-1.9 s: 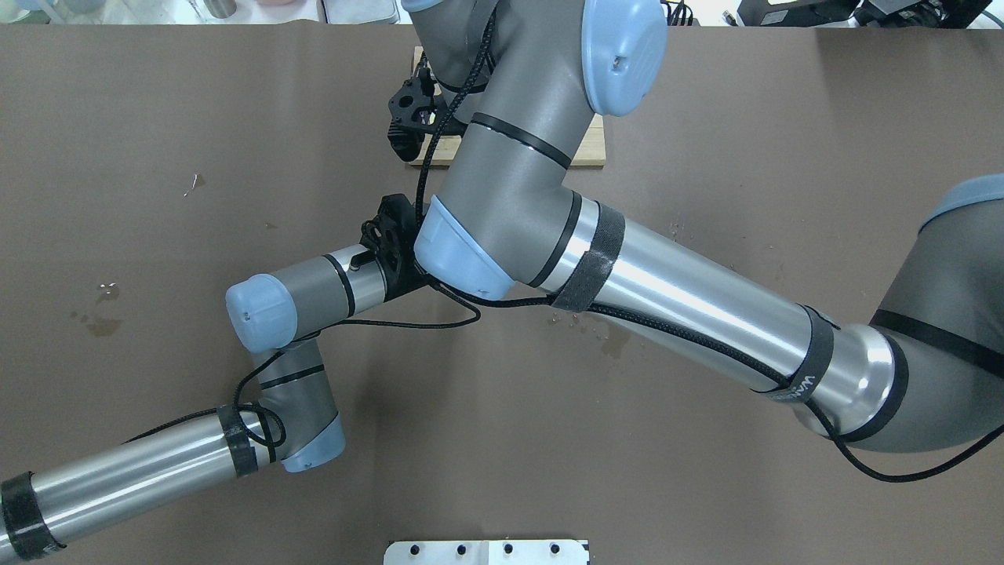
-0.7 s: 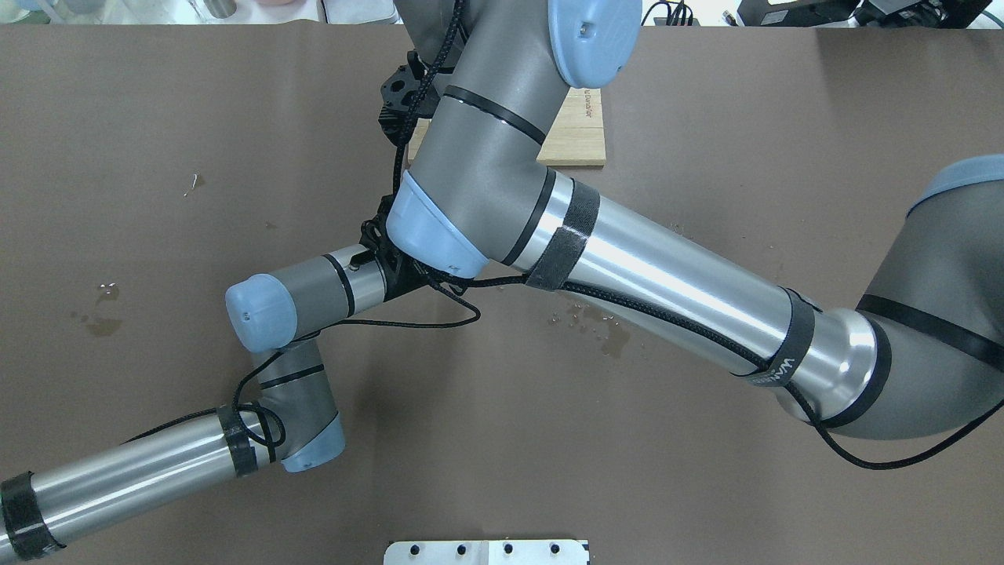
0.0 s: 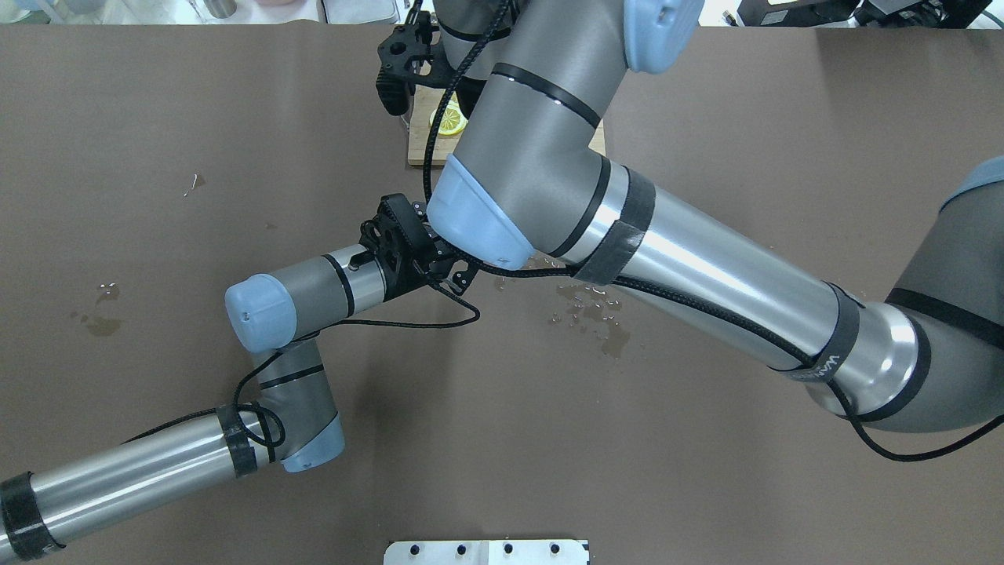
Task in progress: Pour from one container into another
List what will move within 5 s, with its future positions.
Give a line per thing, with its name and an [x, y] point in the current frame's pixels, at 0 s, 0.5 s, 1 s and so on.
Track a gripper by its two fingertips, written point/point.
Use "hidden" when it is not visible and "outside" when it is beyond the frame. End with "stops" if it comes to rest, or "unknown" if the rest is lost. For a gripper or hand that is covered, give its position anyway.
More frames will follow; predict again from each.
steel jigger: hidden [479, 220] [476, 218] [470, 214] [460, 207] [440, 176] [357, 134] [278, 132] [234, 135] [189, 136] [173, 159]
small clear glass cup: hidden [547, 148] [592, 140] [628, 134] [644, 141] [661, 153] [694, 167] [719, 168] [750, 174] [771, 199] [764, 217]
robot's left gripper: [493, 223]/[500, 235] [491, 221]/[498, 233] [490, 219]/[497, 231] [481, 214]/[488, 226] [472, 200]/[479, 212] [438, 162]/[446, 174] [365, 118]/[374, 128] [298, 127]/[308, 138] [260, 130]/[271, 140] [206, 127]/[217, 136] [187, 145]/[200, 149]
robot's right gripper: [511, 199]/[516, 166] [561, 189]/[565, 152] [612, 187]/[614, 150] [633, 169]/[635, 130] [643, 174]/[648, 137] [662, 190]/[668, 153] [680, 198]/[688, 164] [704, 195]/[711, 161] [736, 198]/[743, 166] [758, 219]/[764, 189] [752, 240]/[756, 210]

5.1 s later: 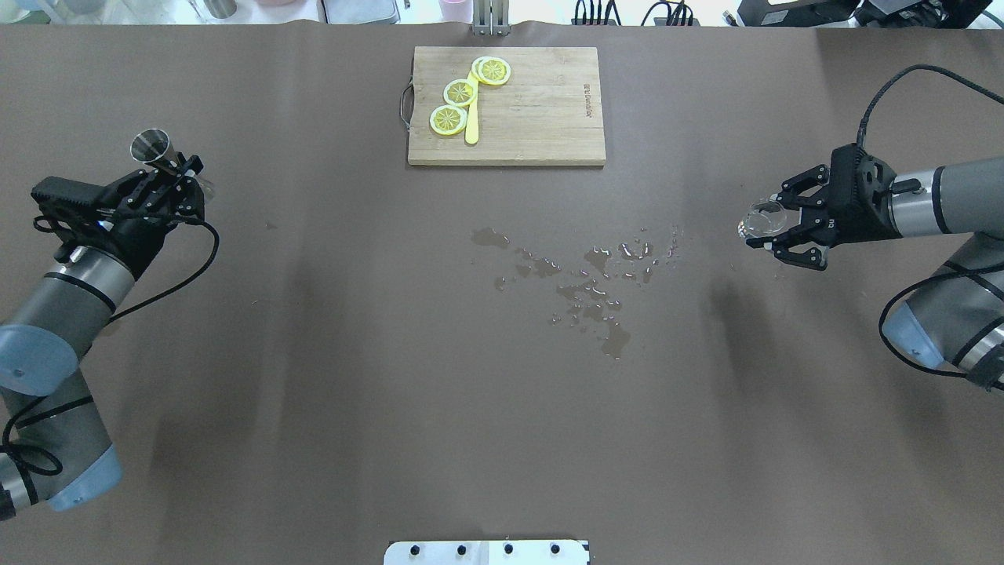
steel jigger: [169, 165] [152, 181] [146, 199] [152, 222] [156, 246] [159, 259] [162, 263] stops
small clear glass cup: [762, 221] [727, 217] [708, 224] [697, 237] [698, 246] stops
robot's left gripper: [188, 156]/[201, 159] [169, 172]/[182, 171] [150, 181]/[163, 178] [161, 206]/[174, 204] [161, 230]/[174, 228] [163, 242]/[177, 240] [166, 246]/[180, 244] [162, 250]/[185, 248] [152, 256]/[193, 252] [136, 266]/[197, 261] [114, 285]/[180, 282]
robot's right gripper: [748, 241]/[751, 211] [714, 237]/[717, 209] [695, 238]/[697, 211] [688, 254]/[689, 227] [689, 262]/[690, 236] [691, 264]/[691, 237] [697, 274]/[699, 224] [696, 274]/[698, 224] [694, 266]/[698, 216] [697, 255]/[701, 205] [711, 224]/[720, 177]

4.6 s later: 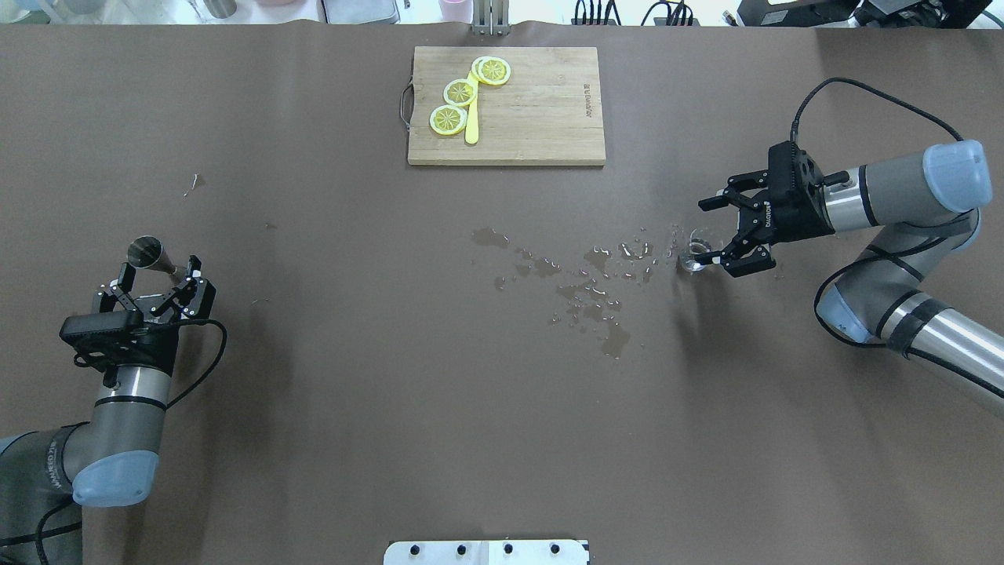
robot's left gripper: [137, 268]/[198, 263] [106, 287]/[173, 285] [84, 279]/[155, 278] [123, 231]/[200, 243] [164, 116]/[234, 146] [155, 56]/[215, 78] [73, 85]/[132, 92] outside/[4, 153] outside outside outside
robot's right gripper: [698, 252]/[702, 203] [712, 219]/[723, 173] [711, 173]/[732, 136] [742, 135]/[777, 108] [807, 119]/[857, 100] [885, 135]/[941, 123] outside outside outside stops

